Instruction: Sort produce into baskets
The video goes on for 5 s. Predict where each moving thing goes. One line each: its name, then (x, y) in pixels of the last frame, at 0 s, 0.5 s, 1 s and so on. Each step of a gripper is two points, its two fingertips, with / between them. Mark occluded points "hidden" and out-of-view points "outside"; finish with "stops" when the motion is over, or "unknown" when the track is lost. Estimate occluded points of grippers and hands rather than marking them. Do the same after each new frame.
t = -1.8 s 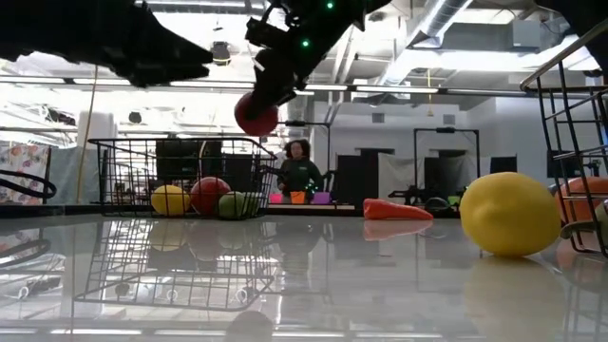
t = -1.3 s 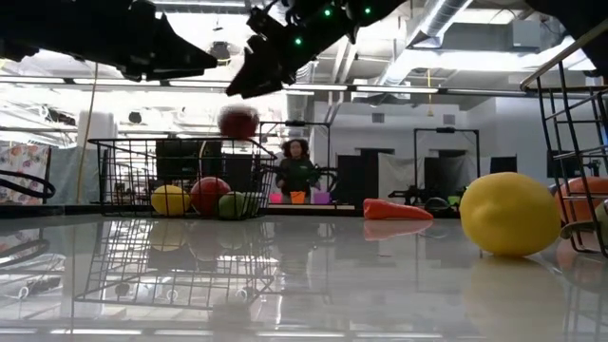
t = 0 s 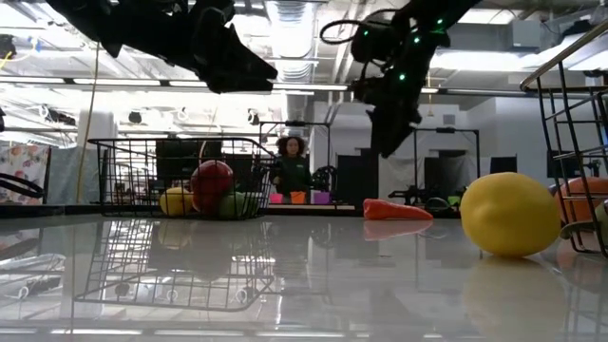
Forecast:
robot's left gripper: (273, 87)/(277, 77) (270, 94)/(272, 87) (268, 102)/(264, 93) (268, 102)/(264, 93) (272, 94)/(270, 87) (321, 123)/(327, 121) (364, 158)/(374, 159) (378, 180)/(390, 181) (373, 184)/(388, 187) (374, 190)/(386, 192) (369, 199)/(382, 201)
robot's right gripper: (371, 157)/(384, 157) (362, 192)/(371, 185) (367, 200)/(377, 191) (371, 200)/(378, 192) (366, 171)/(373, 163) (371, 99)/(386, 102) (387, 80)/(401, 87) (400, 81)/(412, 88) (400, 66)/(410, 77) (397, 56)/(407, 67) (399, 58)/(410, 68)

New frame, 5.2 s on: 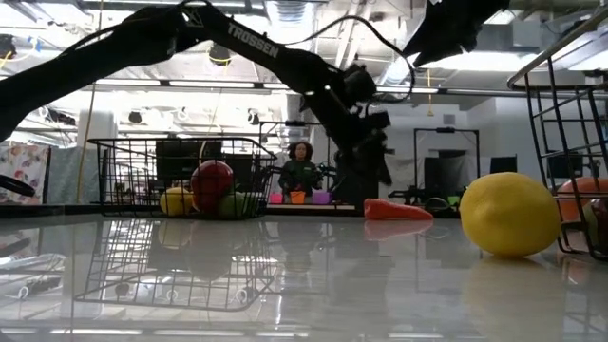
robot's left gripper: (375, 186)/(387, 187) (361, 168)/(370, 168) (319, 99)/(327, 95) (299, 105)/(307, 101) (284, 124)/(290, 122) (279, 119)/(283, 116) (275, 120)/(278, 118) (273, 124)/(277, 122) stops
robot's right gripper: (402, 54)/(414, 64) (413, 92)/(423, 99) (394, 140)/(400, 140) (379, 177)/(377, 173) (379, 185)/(375, 178) (354, 187)/(350, 176) (355, 198)/(349, 187) (360, 217)/(355, 205) (374, 212)/(365, 197) (394, 209)/(383, 196) (392, 211)/(383, 202)

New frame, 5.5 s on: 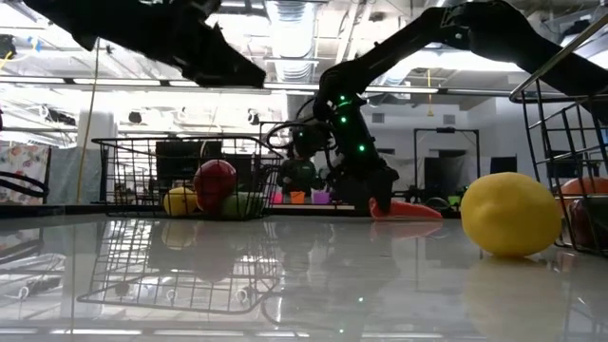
orange carrot: (403, 210) (394, 189) (390, 149) (421, 69) (529, 13) (599, 56) hidden hidden hidden hidden hidden
robot's left gripper: (263, 85)/(266, 79) (257, 78)/(253, 67) (249, 85)/(246, 76) (244, 93)/(243, 86) (244, 95)/(243, 87) (242, 97)/(242, 89) (256, 74)/(258, 62) (263, 90)/(263, 74) (349, 135)/(350, 122) (459, 160)/(490, 138) (489, 211)/(543, 209)
robot's right gripper: (390, 209)/(384, 202) (383, 185)/(379, 179) (368, 151)/(366, 154) (383, 30)/(375, 59) outside/(434, 5) outside outside (570, 33)/(544, 69) outside/(437, 23) (425, 38)/(426, 51) (426, 38)/(426, 51)

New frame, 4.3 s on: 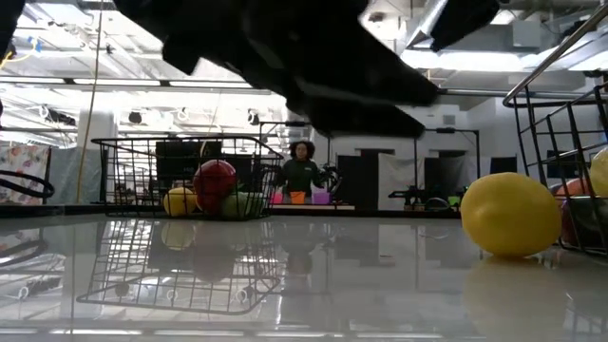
yellow lemon: (510, 215) (510, 215) (504, 211) (403, 155) (275, 101) (208, 140) (158, 200) stops
round orange fruit: (583, 204) (583, 204) (583, 204) (583, 204) (583, 204) (583, 204) (583, 204) (583, 204) (583, 204) (583, 204) (453, 201)
robot's left gripper: (417, 129)/(428, 100) (490, 212)/(545, 209) (502, 207)/(534, 206) (420, 126)/(429, 125) (269, 90)/(279, 90) (214, 106)/(231, 107) (251, 93)/(259, 80) (272, 104)/(277, 95) (268, 110)/(270, 102) stops
robot's right gripper: (431, 37)/(433, 50) (426, 38)/(426, 51) (424, 37)/(425, 50) (423, 40)/(426, 51) (419, 39)/(422, 49) (414, 63)/(420, 76) (441, 114)/(455, 119) (528, 163)/(531, 155) (588, 188)/(576, 170) outside/(601, 195) (581, 206)/(571, 190)

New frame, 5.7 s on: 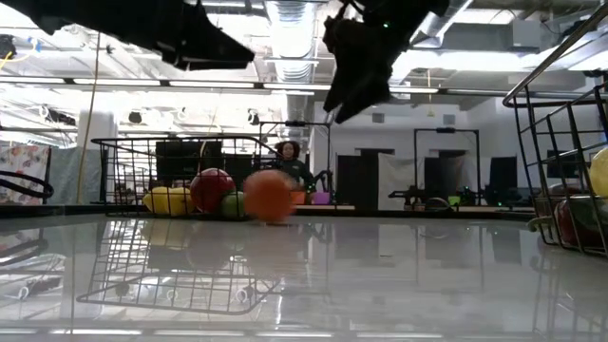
round orange fruit: (270, 196) (204, 196) (138, 196) (108, 189) (157, 124) (196, 107) (183, 160) (173, 188) stops
robot's left gripper: (249, 63)/(255, 57) (199, 127)/(185, 123) (173, 192)/(159, 200) (154, 201)/(134, 211) (202, 138)/(189, 147) (225, 91)/(232, 98) (218, 110)/(231, 116) (248, 74)/(249, 66) (247, 66)/(246, 58) (240, 77)/(237, 71) (237, 82)/(233, 79)
robot's right gripper: (325, 110)/(338, 122) (313, 144)/(326, 152) (306, 144)/(317, 150) (306, 145)/(317, 150) (319, 146)/(329, 151) (357, 88)/(365, 95) (465, 115)/(468, 114) (539, 164)/(540, 156) (575, 184)/(556, 168) (578, 202)/(553, 181) (591, 210)/(569, 192)

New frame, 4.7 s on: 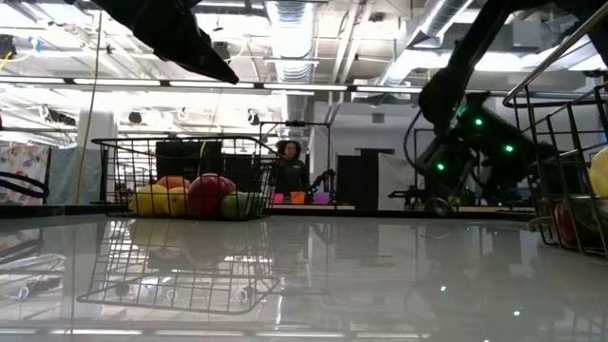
dark red fruit: (560, 205) (542, 205) (508, 204) (513, 204) (517, 204) (512, 199) (468, 179) (407, 146) (287, 84) (230, 106) (235, 162)
robot's left gripper: (237, 81)/(233, 77) (237, 82)/(233, 79) (236, 82)/(233, 80) (236, 82)/(233, 79) (236, 83)/(231, 80) (236, 83)/(231, 80) (236, 83)/(231, 80) (236, 83)/(232, 78) (215, 50)/(212, 35) (209, 35)/(198, 10) (209, 27)/(197, 1)
robot's right gripper: (594, 204)/(567, 184) (585, 208)/(565, 193) (525, 187)/(517, 178) (492, 164)/(492, 157) (503, 196)/(517, 184) (504, 209)/(521, 195) (494, 199)/(506, 189) (385, 129)/(399, 136) (284, 61)/(298, 78) (222, 79)/(241, 93) (269, 63)/(284, 82)

